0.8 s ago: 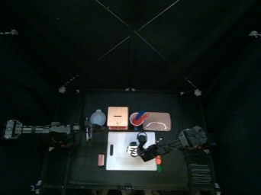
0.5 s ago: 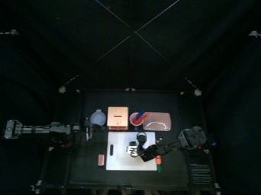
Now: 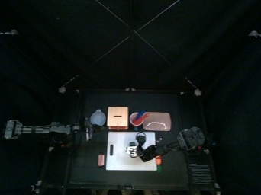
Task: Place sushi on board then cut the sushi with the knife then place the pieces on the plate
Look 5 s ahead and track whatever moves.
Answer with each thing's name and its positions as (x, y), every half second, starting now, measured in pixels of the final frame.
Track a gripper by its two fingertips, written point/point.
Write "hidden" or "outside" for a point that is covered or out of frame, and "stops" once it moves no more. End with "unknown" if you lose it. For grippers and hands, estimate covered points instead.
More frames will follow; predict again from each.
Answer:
right gripper: (130, 151)/(130, 146) (129, 151)/(130, 145) (129, 151)/(130, 144) (130, 152)/(129, 143) (131, 149)/(126, 142) (133, 142)/(129, 137) (134, 137)/(132, 134) (135, 133)/(134, 131) (137, 128)/(137, 126) (139, 124)/(140, 122) (141, 120)/(142, 117)

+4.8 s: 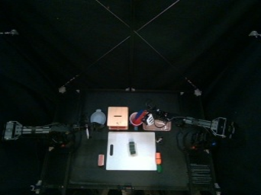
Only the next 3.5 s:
right gripper: (141, 121)/(142, 119) (142, 118)/(142, 115) (143, 114)/(143, 112) (144, 111)/(142, 109) (143, 112)/(140, 109) (141, 114)/(138, 111) (140, 115)/(137, 112) (139, 115)/(136, 113)

